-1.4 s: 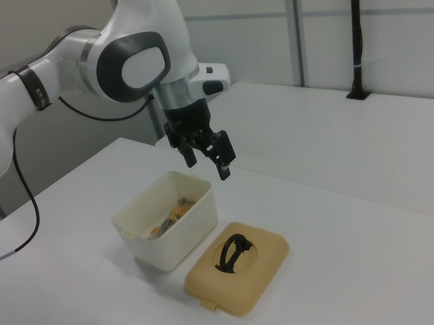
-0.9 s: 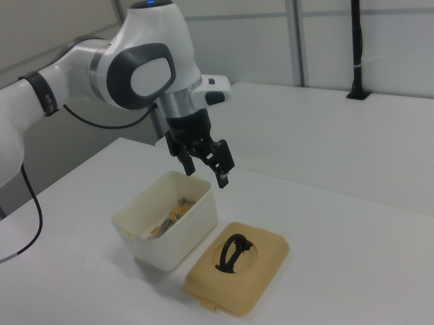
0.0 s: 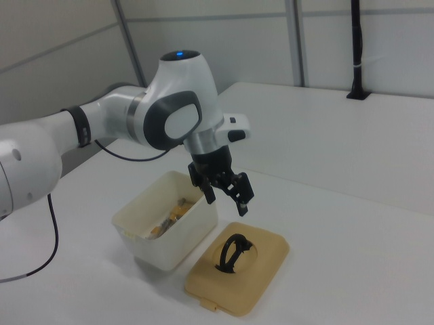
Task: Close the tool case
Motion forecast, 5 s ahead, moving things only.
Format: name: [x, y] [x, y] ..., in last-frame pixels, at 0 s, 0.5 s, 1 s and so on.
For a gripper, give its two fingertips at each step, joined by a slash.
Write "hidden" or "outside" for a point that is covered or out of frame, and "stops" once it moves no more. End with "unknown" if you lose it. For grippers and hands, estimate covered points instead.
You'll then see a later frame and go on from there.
tan case lid with black handle: [237, 267] [237, 267] [237, 267] [237, 267] [235, 263] [235, 263] [235, 263] [236, 260] [237, 257] [228, 239] [215, 214]
gripper: [243, 213]/[214, 203] [241, 229]/[212, 220] [247, 247]/[220, 239] [250, 252]/[227, 247] [246, 243]/[223, 239] [247, 235]/[225, 231] [239, 239]/[217, 235] [236, 245]/[225, 242] [232, 234]/[229, 234] [225, 215]/[222, 215] [202, 184]/[199, 183]

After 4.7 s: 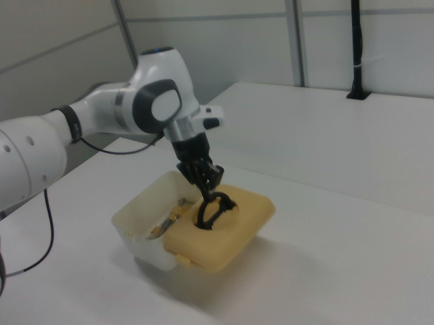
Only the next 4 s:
tan case lid with black handle: [220, 226] [211, 206] [200, 200] [184, 197] [173, 197] [172, 201] [169, 203] [161, 202] [157, 202]
gripper: [214, 201]/[211, 200] [199, 179]/[196, 178] [193, 175]/[190, 174] [185, 173]/[182, 172] [164, 167]/[161, 167] [166, 174]/[163, 173] [163, 179]/[160, 179] [152, 177]/[149, 176] [156, 179]/[144, 177]

